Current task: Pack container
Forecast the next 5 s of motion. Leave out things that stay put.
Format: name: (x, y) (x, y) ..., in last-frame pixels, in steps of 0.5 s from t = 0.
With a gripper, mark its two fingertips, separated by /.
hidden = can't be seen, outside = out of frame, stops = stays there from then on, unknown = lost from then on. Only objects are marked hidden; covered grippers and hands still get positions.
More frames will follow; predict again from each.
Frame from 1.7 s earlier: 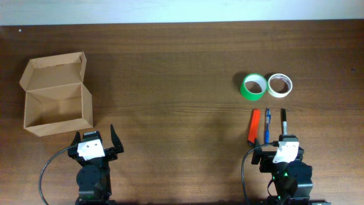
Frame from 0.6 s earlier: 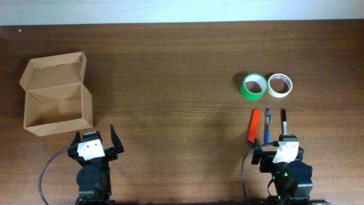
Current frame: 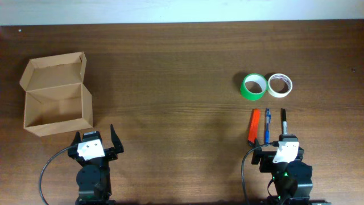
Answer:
open cardboard box: (57, 94) (57, 94) (57, 94) (57, 94) (57, 94) (57, 94) (57, 94) (63, 95) (72, 97) (86, 73) (158, 52)
robot's left gripper: (80, 133)/(110, 126) (85, 131)/(115, 126) (88, 121)/(121, 121) (73, 62)/(110, 62) (64, 53)/(99, 53) (64, 79)/(93, 73) (69, 93)/(91, 89) (74, 105)/(92, 102) (91, 103)/(91, 103) (116, 87)/(116, 87) (185, 68)/(185, 68)
robot's right gripper: (256, 140)/(285, 139) (256, 139)/(285, 139) (261, 128)/(291, 128) (288, 91)/(325, 97) (319, 73)/(349, 86) (303, 79)/(323, 93) stops

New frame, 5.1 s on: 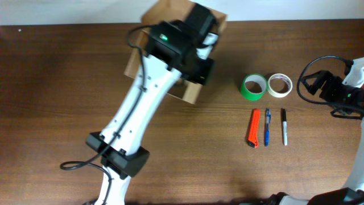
open cardboard box: (175, 50) (200, 80) (208, 77) (209, 82) stops
green tape roll: (254, 87) (254, 87) (254, 87) (254, 87) (254, 87) (254, 87) (254, 87) (254, 87) (254, 87) (254, 85) (271, 59)
robot's left gripper: (201, 74)/(201, 74) (224, 104)/(225, 104) (227, 100)/(227, 100) (224, 103)/(228, 106) (210, 86)/(231, 98) (144, 31)/(172, 37) (9, 37)/(50, 27) (8, 55)/(46, 44) stops
robot's right gripper: (303, 79)/(323, 93) (302, 80)/(322, 95) (302, 81)/(322, 95) (302, 80)/(322, 95) (304, 84)/(324, 99) (302, 62)/(337, 69) (275, 65)/(301, 75) (258, 78)/(277, 86) (257, 80)/(273, 88) (264, 89)/(265, 89) (299, 51)/(299, 51)

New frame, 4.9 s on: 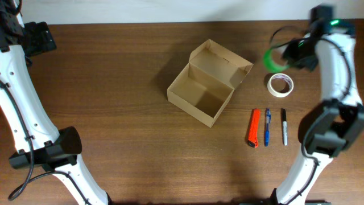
green tape roll: (276, 59) (237, 61) (198, 62) (194, 74) (195, 75) (194, 77) (196, 77) (196, 77) (193, 77) (192, 78) (192, 80)
robot's right gripper: (292, 59)/(292, 59) (261, 41)/(261, 41) (206, 56)/(206, 56) (206, 71)/(206, 71) (205, 75)/(205, 75) (205, 75)/(205, 75) (208, 71)/(209, 71) (207, 77)/(208, 77) (203, 73)/(203, 73) (202, 75)/(203, 75) (203, 79)/(203, 79)

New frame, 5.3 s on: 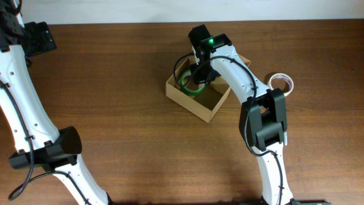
white tape roll: (280, 85) (280, 85) (280, 85) (280, 85) (280, 85) (280, 85) (280, 85) (280, 86) (269, 58) (258, 27) (204, 52)
robot's right gripper: (203, 80)/(203, 80) (202, 82)/(210, 80) (232, 40)/(246, 37) (328, 80)/(347, 89) (285, 92)/(295, 102) (285, 82)/(293, 93) (281, 87)/(289, 99) (283, 94)/(288, 102) (286, 100)/(286, 100) (280, 33)/(280, 33) (213, 49)/(213, 49)

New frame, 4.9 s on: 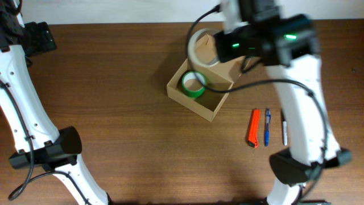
white tape roll: (206, 48) (194, 74) (192, 81) (190, 79) (192, 78) stops
robot's right gripper: (218, 45)/(219, 45) (204, 69)/(204, 69) (201, 77)/(202, 77) (198, 75)/(198, 75) (199, 75)/(203, 73) (198, 80)/(210, 74) (268, 34)/(293, 29) (289, 101)/(313, 107) (255, 121)/(274, 127) (248, 125)/(263, 129) (254, 129)/(259, 131)

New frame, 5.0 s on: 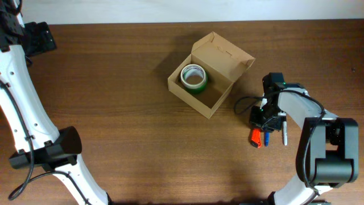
orange utility knife: (257, 129) (266, 82) (243, 55) (223, 64) (210, 78) (198, 91) (193, 98) stops
robot's right gripper: (254, 129)/(259, 131) (256, 97)/(260, 98) (238, 54)/(242, 53) (198, 79)/(200, 76) (195, 88)/(196, 86) (194, 96)/(196, 95) (192, 101)/(196, 96) (193, 100)/(201, 91) (282, 60)/(303, 53) (274, 112)/(293, 113) (265, 117)/(279, 119)

